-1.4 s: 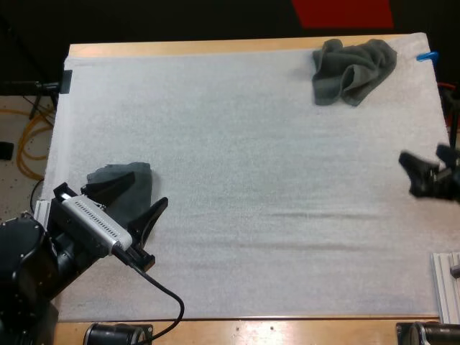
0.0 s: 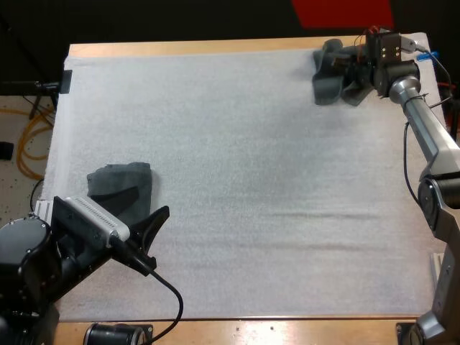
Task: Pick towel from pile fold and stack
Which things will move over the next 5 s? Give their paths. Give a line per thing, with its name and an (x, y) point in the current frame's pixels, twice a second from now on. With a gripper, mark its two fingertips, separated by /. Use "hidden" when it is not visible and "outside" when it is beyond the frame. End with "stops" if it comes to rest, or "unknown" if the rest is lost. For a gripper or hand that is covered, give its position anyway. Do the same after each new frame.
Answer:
dark gray towel: (351, 70) (342, 102) (333, 134) (323, 165) (277, 204) (262, 218) (260, 219) (260, 219) (261, 218) (263, 217) (266, 216)
robot's left gripper: (138, 194)/(165, 210) (138, 194)/(165, 209) (140, 195)/(166, 211) (144, 207)/(169, 222) (144, 208)/(169, 223) (144, 208)/(169, 223) (144, 208)/(169, 224) (146, 216)/(170, 230) (146, 222)/(171, 236) (151, 226)/(174, 242) (210, 233)/(229, 257)
robot's right gripper: (355, 66)/(375, 65) (372, 36)/(373, 36) (381, 25)/(382, 25) (280, 143)/(281, 142) (231, 222)/(233, 219) (259, 200)/(278, 171) (322, 197)/(347, 178) (317, 207)/(340, 191) (321, 204)/(331, 198) (335, 205)/(335, 205) (336, 205)/(337, 205)

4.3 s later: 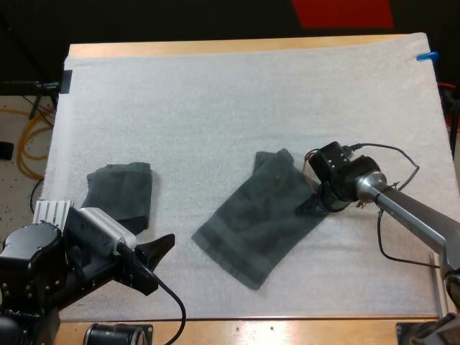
dark gray towel: (262, 217) (263, 217) (275, 211) (278, 210) (278, 210) (278, 210) (278, 210) (282, 201) (275, 217) (268, 233) (261, 224)
robot's left gripper: (146, 223)/(171, 237) (184, 230)/(204, 250) (257, 237)/(274, 262) (285, 265)/(301, 290) (280, 275)/(296, 298) (285, 278)/(295, 291) (290, 283)/(291, 284) (273, 233)/(274, 234) (239, 226)/(240, 227) (221, 243)/(222, 244) (225, 183)/(226, 183)
robot's right gripper: (330, 202)/(331, 201) (334, 207)/(334, 207) (354, 196)/(354, 196) (354, 197)/(355, 197) (354, 197)/(354, 197) (353, 195)/(354, 195) (353, 195)/(354, 194) (355, 179)/(356, 179) (340, 194)/(340, 194) (341, 247)/(341, 247) (312, 193)/(313, 193)

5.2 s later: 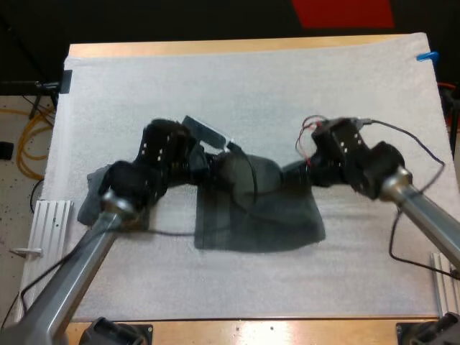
dark gray towel: (258, 205) (257, 197) (259, 183) stops
robot's left gripper: (226, 157)/(227, 158) (221, 143)/(222, 143) (222, 132)/(225, 133) (211, 106)/(232, 111) (181, 121)/(205, 131) (154, 191)/(179, 201) (164, 242)/(193, 249) (170, 251)/(198, 258) (173, 242)/(200, 250) (179, 234)/(206, 240) (197, 234)/(221, 230)
robot's right gripper: (307, 168)/(308, 168) (309, 148)/(309, 148) (308, 125)/(309, 125) (291, 114)/(323, 102) (321, 126)/(359, 108) (351, 195)/(390, 179) (328, 231)/(360, 225) (300, 216)/(326, 219) (311, 222)/(315, 223) (315, 216)/(316, 216) (316, 218)/(316, 218)

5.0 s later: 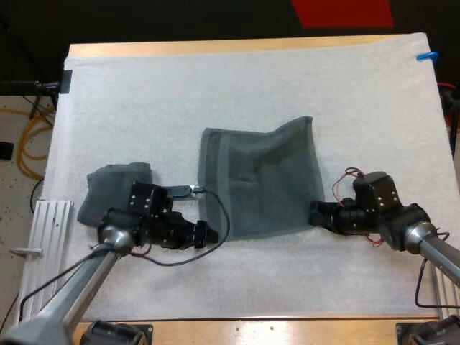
dark gray towel: (261, 182) (261, 182) (261, 193) (261, 204) (261, 210) (262, 197) (262, 189) stops
robot's left gripper: (197, 234)/(221, 230) (212, 235)/(232, 227) (219, 235)/(230, 232) (221, 244)/(221, 244) (214, 254)/(214, 254) (214, 200)/(214, 199) (215, 186)/(215, 186) (211, 171)/(221, 169) (209, 144)/(222, 146) (161, 178)/(182, 185) (143, 204)/(173, 212)
robot's right gripper: (316, 218)/(316, 218) (316, 218)/(316, 218) (316, 218)/(316, 218) (313, 222)/(313, 222) (316, 241)/(317, 241) (312, 199)/(312, 199) (309, 183)/(310, 183) (299, 154)/(318, 157) (304, 135)/(329, 128) (333, 162)/(366, 149) (342, 173)/(375, 166)

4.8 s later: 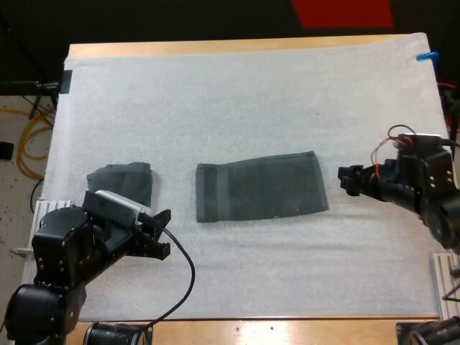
dark gray towel: (262, 189) (262, 189) (262, 189) (262, 189) (279, 189) (319, 188) (315, 190) (301, 192) stops
robot's left gripper: (147, 205)/(170, 211) (153, 206)/(184, 213) (169, 209)/(195, 213) (171, 210)/(197, 214) (171, 211)/(197, 215) (171, 212)/(197, 216) (171, 212)/(197, 216) (172, 213)/(197, 217) (172, 213)/(197, 217) (172, 213)/(197, 217) (187, 204)/(213, 207)
robot's right gripper: (344, 175)/(379, 164) (344, 170)/(370, 170) (329, 177)/(348, 179) (298, 185)/(317, 184) (316, 191)/(317, 190) (379, 180)/(380, 180) (335, 188)/(336, 188) (298, 192)/(298, 192) (283, 193)/(300, 189) (279, 197)/(302, 190) (308, 192)/(334, 172)

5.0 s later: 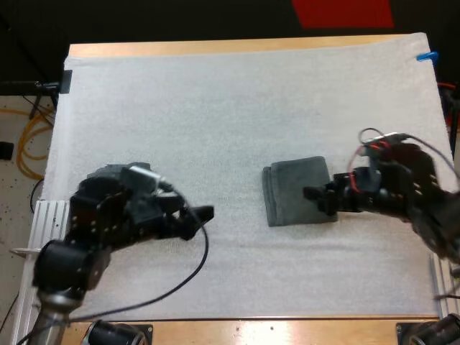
dark gray towel: (300, 192) (300, 192) (300, 192) (301, 192) (302, 193) (263, 190) (198, 186) (133, 182) (108, 183) (105, 189) (105, 189)
robot's left gripper: (187, 204)/(213, 207) (244, 187)/(272, 184) (267, 195)/(293, 186) (276, 196)/(302, 184) (288, 203)/(310, 194) (287, 204)/(289, 204) (187, 184)/(189, 185) (108, 173)/(111, 173) (108, 176)/(111, 176) (80, 176)/(95, 178) (105, 177)/(119, 177)
robot's right gripper: (308, 192)/(334, 172) (348, 210)/(381, 185) (361, 222)/(396, 199) (366, 219)/(402, 196) (368, 217)/(406, 195) stops

